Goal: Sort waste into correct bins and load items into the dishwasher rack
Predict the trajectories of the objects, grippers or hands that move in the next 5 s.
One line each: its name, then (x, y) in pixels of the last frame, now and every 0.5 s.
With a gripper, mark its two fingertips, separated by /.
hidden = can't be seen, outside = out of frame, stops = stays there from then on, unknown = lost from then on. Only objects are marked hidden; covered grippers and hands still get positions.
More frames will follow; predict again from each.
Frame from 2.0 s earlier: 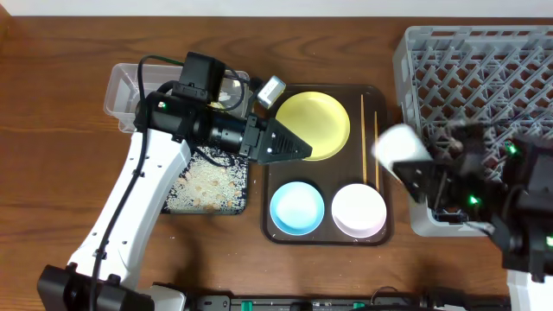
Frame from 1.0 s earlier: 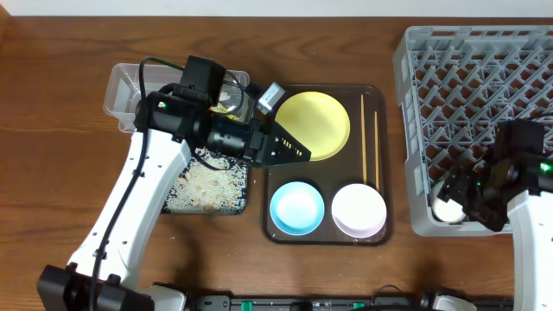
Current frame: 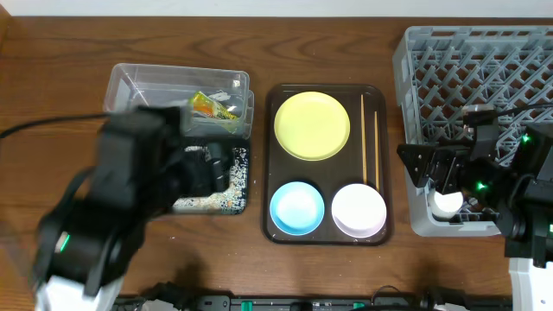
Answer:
robot's left gripper: (199, 143)/(242, 144) (149, 159)/(200, 158) (130, 163)/(184, 162) (124, 165)/(174, 164) (155, 172)/(198, 173) (164, 171)/(204, 173) stops
robot's right gripper: (401, 144)/(438, 142) (398, 142)/(435, 141) (398, 142)/(434, 141) (398, 143)/(434, 141) (398, 143)/(434, 141) (398, 143)/(434, 141) (398, 143)/(434, 141) (398, 143)/(434, 141) (398, 140)/(433, 143) (350, 174)/(392, 167) (329, 148)/(357, 148)

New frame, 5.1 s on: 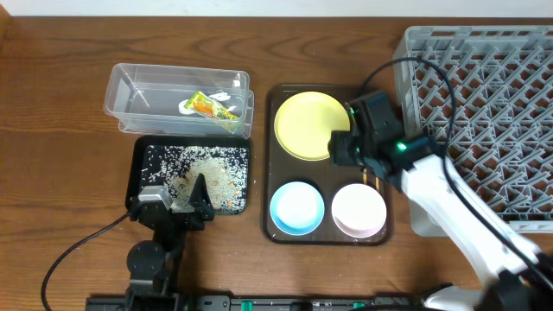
wooden chopstick: (364, 139) (364, 139) (364, 139) (364, 139) (364, 139) (363, 139) (387, 123) (430, 97) hidden hidden (424, 125)
robot's right gripper: (329, 143)/(354, 145) (338, 141)/(356, 148) (335, 135)/(352, 141) (333, 140)/(355, 144) (350, 137)/(367, 138) (358, 152)/(367, 152) (360, 156)/(360, 156) (418, 110)/(418, 110) (442, 114)/(442, 114) (386, 117)/(409, 117) (363, 152)/(376, 153)

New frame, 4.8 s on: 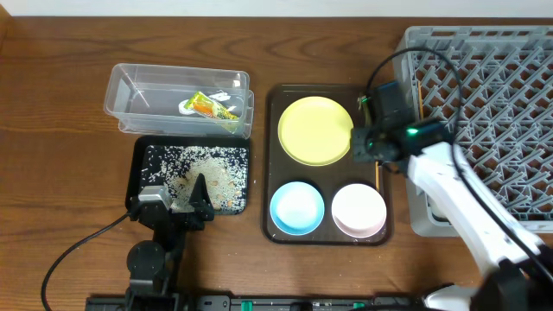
wooden chopstick: (377, 154) (377, 154) (377, 154) (375, 154) (407, 117) (448, 88) hidden (424, 124) (424, 124) (424, 124) hidden
pink bowl: (359, 211) (359, 211) (359, 211) (355, 213) (354, 214) (354, 214) (354, 214) (354, 214) (354, 214) (365, 192) (434, 115)
robot's right gripper: (358, 143)/(373, 143) (362, 157)/(374, 158) (374, 160)/(383, 161) (375, 164)/(375, 164) (415, 107)/(415, 107) (439, 111)/(442, 111) (380, 130)/(398, 129) (358, 197)/(379, 195) (376, 214)/(380, 214) (379, 198)/(379, 198) (480, 116)/(480, 116)

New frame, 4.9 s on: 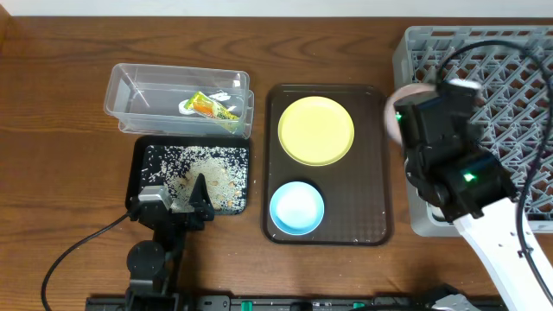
pink bowl: (416, 116) (506, 112) (485, 121) (464, 129) (446, 136) (443, 143) (441, 149) hidden hidden (441, 149) (441, 149)
blue bowl: (297, 208) (297, 208) (297, 208) (297, 208) (297, 208) (298, 208) (314, 195) (394, 128) (469, 75) (480, 80) (457, 81)
robot's right gripper: (460, 118)/(460, 118) (527, 126)/(527, 126) (499, 137)/(499, 137) (473, 143)/(478, 143) (425, 140)/(453, 143) (322, 184)/(343, 180) (324, 208)/(326, 208) (380, 149)/(380, 149) (502, 81)/(502, 81) (502, 81)/(502, 81) (469, 86)/(469, 86)

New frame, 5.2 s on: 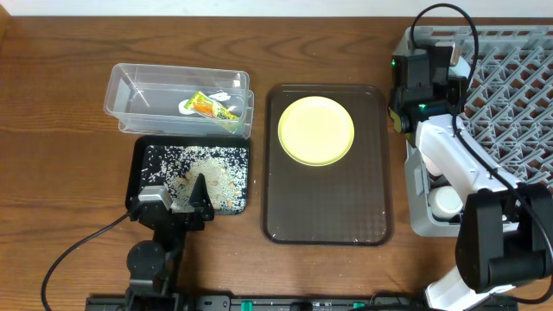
blue bowl: (448, 79) (461, 81) (453, 86) (436, 93) stops
yellow plate: (315, 131) (315, 131) (315, 131) (315, 131) (315, 131) (313, 143) (413, 106) (502, 79) (511, 89) (490, 99) (486, 102)
robot's right gripper: (468, 79)/(468, 79) (481, 83)/(481, 83) (434, 101)/(451, 100) (395, 104)/(415, 103) (340, 149)/(358, 152) (346, 153)/(346, 153) (439, 90)/(439, 90) outside (542, 95)/(542, 95) (497, 89)/(543, 91) (391, 113)/(449, 103)

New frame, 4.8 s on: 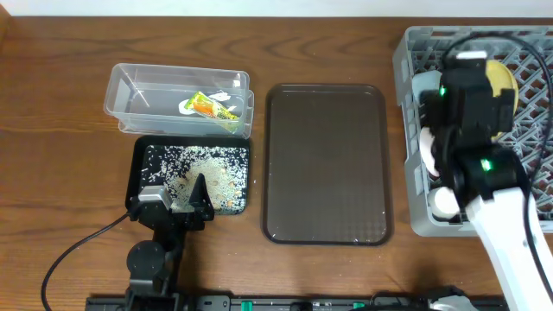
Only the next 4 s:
robot's right gripper: (437, 91)/(495, 91) (352, 158)/(398, 132) (353, 175)/(397, 148) (358, 195)/(401, 166) (357, 204)/(399, 179) stops

